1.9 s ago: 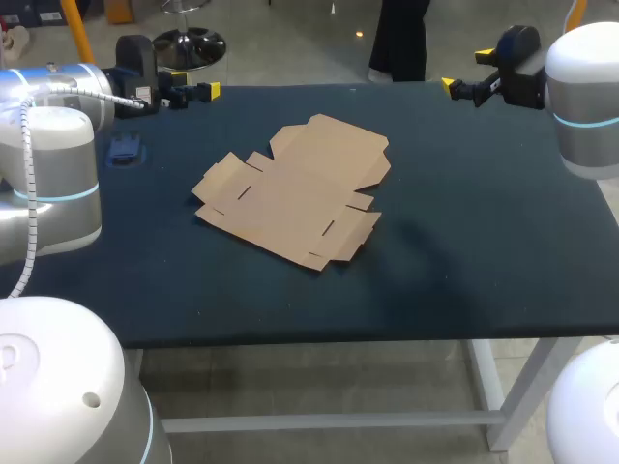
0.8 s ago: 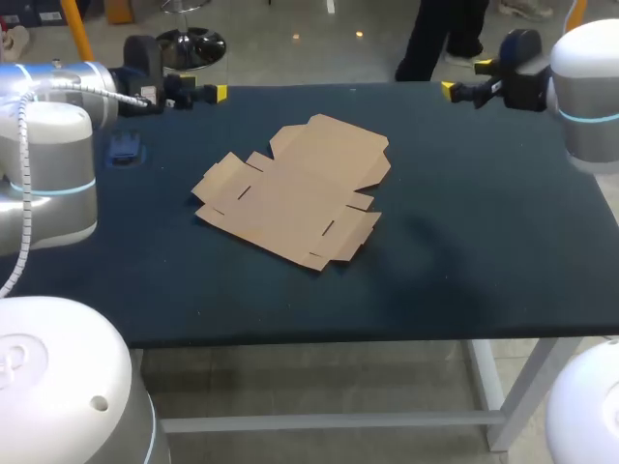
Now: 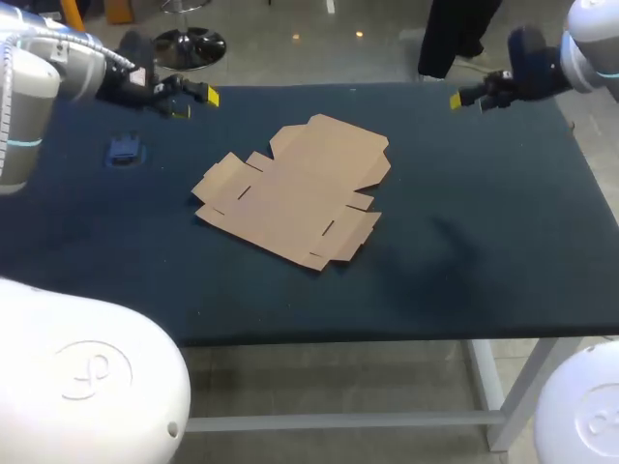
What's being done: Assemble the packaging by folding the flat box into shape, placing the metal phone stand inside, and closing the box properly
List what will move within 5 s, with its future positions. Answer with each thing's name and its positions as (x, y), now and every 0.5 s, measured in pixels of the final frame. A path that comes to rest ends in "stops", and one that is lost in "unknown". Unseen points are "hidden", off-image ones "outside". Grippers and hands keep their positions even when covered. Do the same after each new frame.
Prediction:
robot's left gripper: (195, 104) (192, 111) (189, 116) (184, 131) (193, 142) (193, 148) (209, 161) (216, 168) (214, 169) (213, 182) (210, 195)
robot's right gripper: (473, 104) (478, 109) (472, 120) (471, 139) (469, 150) (468, 158) (470, 162) (471, 163) stops

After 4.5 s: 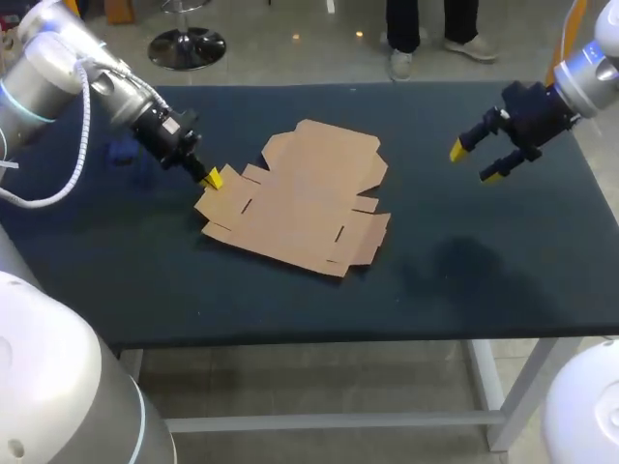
flat brown cardboard box: (299, 200) (299, 204) (298, 207) (298, 210) (298, 211) (296, 214) (301, 213) (306, 213) (308, 215) (310, 216) (310, 220)
robot's left gripper: (213, 182) (210, 195) (208, 186) (216, 179) (220, 184) (217, 184) (218, 190) (219, 197) (221, 206) (221, 212) (219, 217)
robot's right gripper: (473, 167) (472, 167) (471, 168) (471, 167) (467, 166) (468, 167) (470, 171) (470, 179) stops

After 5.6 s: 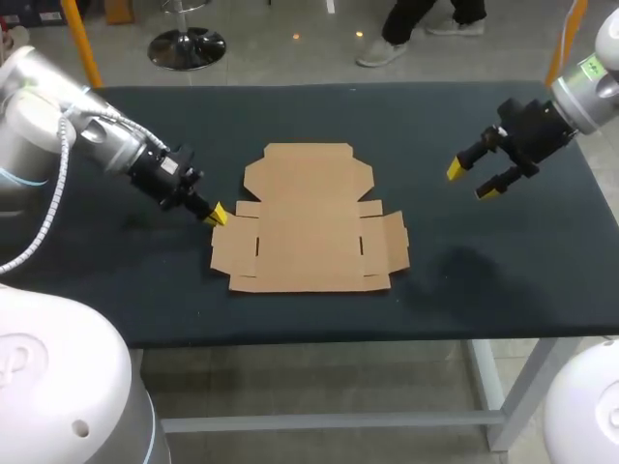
robot's left gripper: (218, 218) (218, 217) (217, 220) (216, 221) (207, 207) (185, 180) (185, 182) (189, 183) (199, 191) (205, 201) (211, 205)
robot's right gripper: (470, 185) (470, 184) (470, 185) (470, 186) (471, 184) (464, 173) (444, 164) (437, 165) (423, 172) (405, 185) (397, 195)

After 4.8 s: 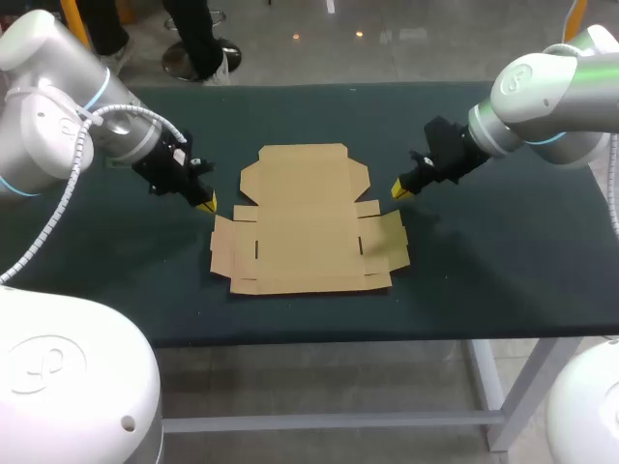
robot's left gripper: (209, 204) (216, 209) (220, 208) (219, 210) (220, 211) (221, 212) (226, 213) (229, 210) (233, 207) (237, 207) (241, 207)
robot's right gripper: (400, 193) (394, 196) (390, 198) (390, 201) (387, 203) (383, 203) (382, 203) (380, 203) (377, 201) (374, 202) (371, 200)

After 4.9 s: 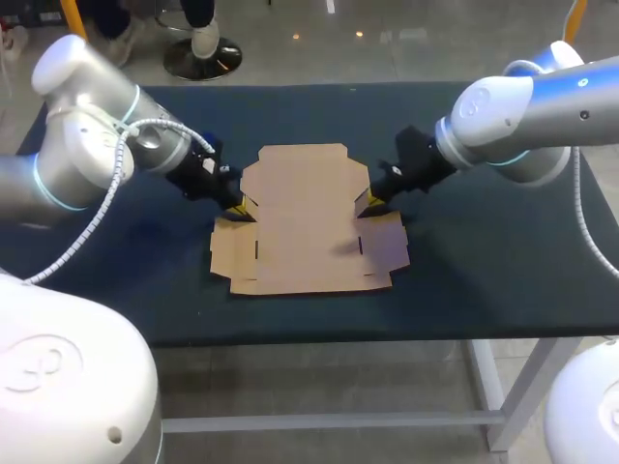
robot's left gripper: (240, 207) (246, 208) (250, 207) (256, 207) (263, 208) (266, 213) (264, 213) (255, 204) (248, 200) (235, 198) (212, 213)
robot's right gripper: (372, 201) (369, 200) (366, 200) (360, 201) (356, 204) (351, 209) (350, 209) (369, 199) (383, 197) (394, 192) (410, 199)

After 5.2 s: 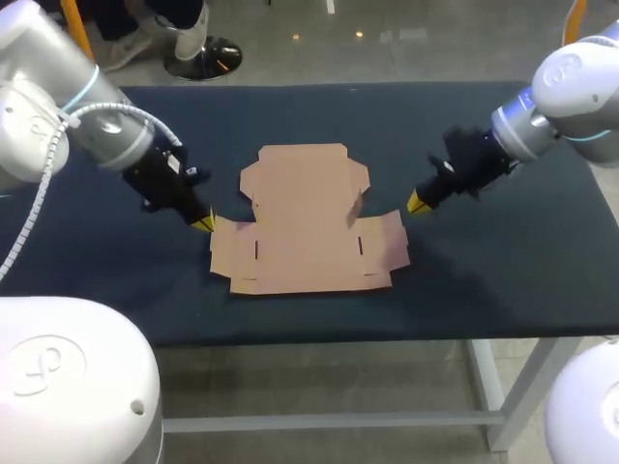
robot's left gripper: (206, 222) (199, 255) (191, 276) (195, 294) (204, 306) (215, 304) (221, 301) stops
robot's right gripper: (417, 208) (427, 232) (429, 253) (429, 276) (429, 289) (422, 290) (413, 289) (405, 288) (399, 287) stops

